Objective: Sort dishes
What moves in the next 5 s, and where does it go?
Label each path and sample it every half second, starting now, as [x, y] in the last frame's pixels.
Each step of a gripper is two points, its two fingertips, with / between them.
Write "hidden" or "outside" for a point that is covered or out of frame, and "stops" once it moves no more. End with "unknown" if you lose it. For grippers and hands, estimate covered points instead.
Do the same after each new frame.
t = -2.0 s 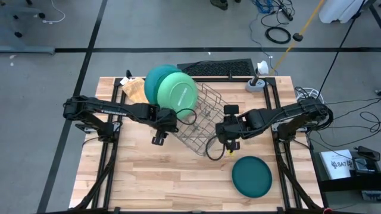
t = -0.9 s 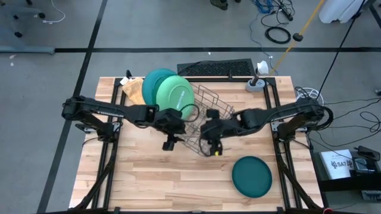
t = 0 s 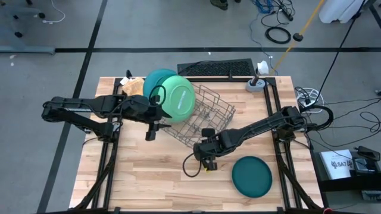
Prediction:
wire dish rack: [196, 119] [199, 121] [200, 123] [200, 123] [199, 123] [195, 126] [190, 130] stops
large teal plate: [163, 91] [164, 97] [163, 105] [163, 105] [163, 105] [155, 116] [146, 130] [144, 131] [146, 126] stops
light green plate: [176, 99] [179, 104] [178, 111] [178, 111] [178, 111] [171, 119] [164, 128] [162, 129] [164, 126] stops
robot's right gripper: [203, 153]/[203, 149] [213, 160]/[213, 158] [225, 160]/[223, 156] [214, 160]/[212, 155] [194, 155]/[194, 148] [194, 157]/[195, 151] [196, 154]/[196, 153] [196, 156]/[196, 155] [196, 158]/[196, 158] [195, 159]/[195, 153] [198, 148]/[198, 138]

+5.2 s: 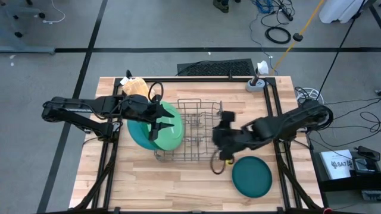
small dark teal plate: [252, 177] [252, 177] [252, 177] [249, 177] [247, 177] [245, 172] [243, 166] [225, 156] [213, 149] [206, 144] [207, 143]
robot's left gripper: [174, 117]/[174, 125] [176, 120]/[175, 128] [178, 120]/[177, 128] [183, 122]/[182, 130] [184, 123]/[183, 131] [184, 123]/[183, 131] [184, 123]/[183, 131] [187, 121]/[186, 130] [187, 133]/[183, 141] [191, 136]/[187, 141] [195, 137]/[193, 139]
robot's right gripper: [211, 139]/[211, 130] [238, 163]/[239, 156] [248, 162]/[249, 156] [249, 158]/[249, 153] [247, 157]/[247, 157] [249, 154]/[249, 154] [247, 145]/[247, 145] [231, 134]/[231, 134] [220, 126]/[220, 126] [213, 122]/[213, 122] [212, 123]/[212, 123]

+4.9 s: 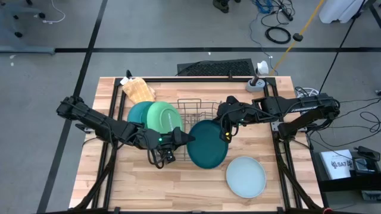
small dark teal plate: [207, 144] [206, 140] [203, 136] [198, 131] [190, 125] [186, 121] [187, 122] [188, 124] stops
robot's left gripper: [196, 138]/[193, 140] [191, 139]/[191, 140] [189, 144]/[189, 145] [190, 140]/[190, 141] [190, 130]/[191, 130] [187, 127]/[188, 127] [190, 130]/[191, 130] [190, 132]/[191, 132] [184, 129]/[188, 130] [190, 127]/[192, 130] [191, 122]/[191, 122]
robot's right gripper: [212, 123]/[212, 123] [209, 122]/[209, 121] [213, 96]/[217, 87] [227, 91]/[231, 84] [214, 126]/[216, 121] [234, 126]/[235, 124] [238, 124]/[239, 123] [238, 124]/[239, 122] [238, 124]/[239, 122] [237, 122]/[239, 121] [235, 118]/[237, 116]

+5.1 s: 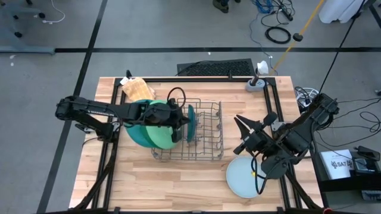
small dark teal plate: [190, 124] [186, 123] [181, 124] stops
pale blue plate: [246, 177] [246, 177] [246, 177] [246, 177] [245, 177] [243, 177] [241, 177] [231, 183] [214, 176] [203, 167] [198, 166]
robot's left gripper: [191, 120]/[191, 120] [188, 116]/[188, 116] [173, 113]/[173, 113] [180, 114]/[180, 114] [181, 120]/[181, 120] [183, 127]/[183, 128] [184, 129]/[184, 130] [185, 128]/[184, 129] [182, 150]/[178, 157] [182, 155]/[178, 161] [183, 163]/[180, 166]
robot's right gripper: [235, 117]/[236, 115] [228, 114]/[230, 113] [225, 119]/[226, 117] [225, 153]/[226, 148] [232, 190]/[234, 184] [235, 195]/[237, 190] [237, 193]/[237, 193] [235, 206]/[235, 206] [222, 195]/[222, 195] [212, 185]/[212, 185] [211, 183]/[211, 183]

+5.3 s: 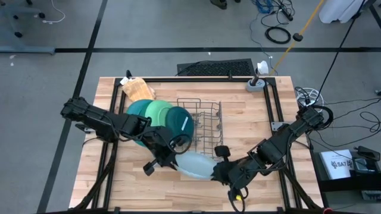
pale blue plate: [195, 165] [200, 145] [203, 123] [200, 119] [197, 119] [195, 118] [194, 119] stops
robot's left gripper: [180, 165]/[179, 166] [182, 157]/[181, 158] [198, 130]/[198, 131] [197, 121]/[198, 122] [195, 121]/[196, 121] [194, 120]/[194, 121] [196, 123]/[196, 123] [198, 125]/[198, 126] [196, 126]/[197, 126] [196, 129]/[198, 130] [194, 128]/[200, 132]
robot's right gripper: [210, 179]/[209, 178] [212, 160]/[214, 147] [226, 137]/[232, 126] [225, 157]/[230, 147] [226, 158]/[232, 149] stops

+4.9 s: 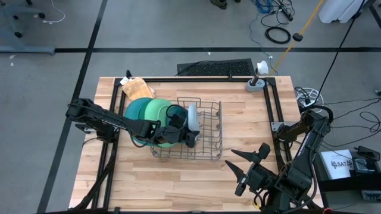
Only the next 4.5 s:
pale blue plate: [193, 122] [193, 123] [192, 124] [191, 124] [189, 125] [185, 125] stops
robot's left gripper: [194, 128]/[199, 131] [193, 127]/[199, 133] [189, 124]/[195, 135] [181, 116]/[187, 129] [193, 114]/[197, 128] [177, 112]/[180, 124] [184, 115]/[189, 129] [166, 128]/[166, 129] [148, 126]/[149, 126] [146, 127]/[146, 127]
robot's right gripper: [226, 160]/[231, 150] [226, 160]/[231, 150] [225, 160]/[231, 151] [224, 159]/[230, 149] [221, 157]/[227, 147] [221, 157]/[226, 147] [219, 156]/[224, 147] [221, 153]/[221, 152] [225, 149]/[225, 149] [229, 149]/[229, 149]

